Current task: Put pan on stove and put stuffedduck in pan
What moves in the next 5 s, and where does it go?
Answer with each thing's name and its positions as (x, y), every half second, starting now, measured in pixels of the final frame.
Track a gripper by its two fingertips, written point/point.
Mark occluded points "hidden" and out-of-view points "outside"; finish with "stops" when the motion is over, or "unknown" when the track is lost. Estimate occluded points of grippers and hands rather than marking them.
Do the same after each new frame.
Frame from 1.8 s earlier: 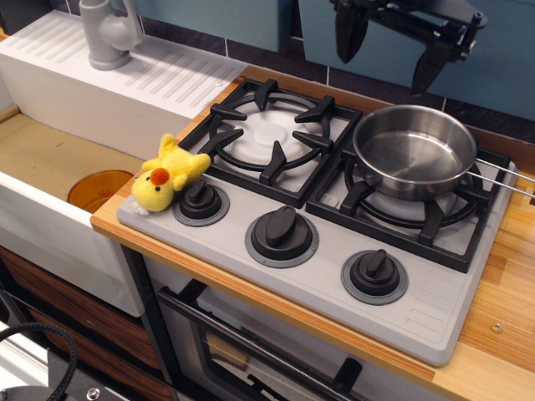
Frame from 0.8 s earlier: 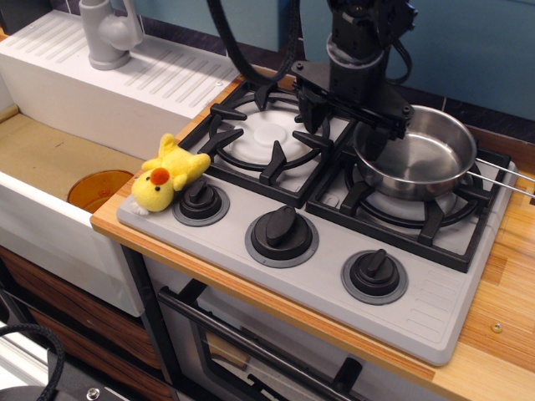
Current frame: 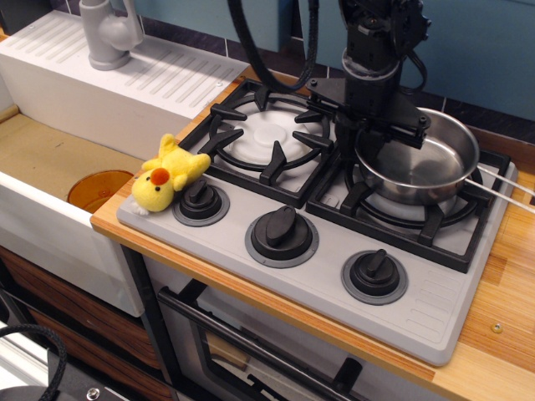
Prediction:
silver metal pan: (419, 157) (415, 157) (377, 132) (338, 106) (304, 91) (277, 95) (265, 106) (266, 112) stops
black robot gripper: (347, 159)/(368, 164) (344, 148)/(361, 153) (310, 117)/(326, 123) (276, 86)/(292, 93) (247, 69)/(260, 76) (224, 75)/(235, 82) (210, 86)/(230, 97) (206, 86)/(243, 106) (201, 68)/(246, 97) (200, 70)/(245, 98) (176, 90)/(222, 121)

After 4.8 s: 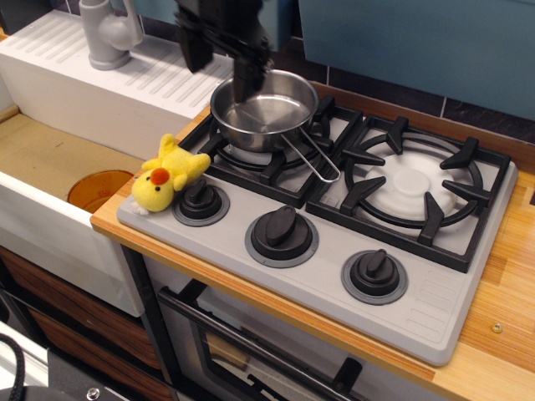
yellow stuffed duck: (168, 174) (168, 174) (166, 172) (164, 172) (161, 171) (157, 169) (154, 165) (174, 75) (232, 53) (257, 60) (270, 86)
black robot gripper: (194, 73)/(240, 103) (149, 117)/(196, 149) (122, 164)/(173, 196) (131, 164)/(180, 192) (140, 165)/(186, 188) (143, 163)/(186, 185) (142, 159)/(181, 183) (163, 76)/(201, 97) (224, 58)/(257, 75) (241, 52)/(286, 76) (242, 48)/(294, 76)

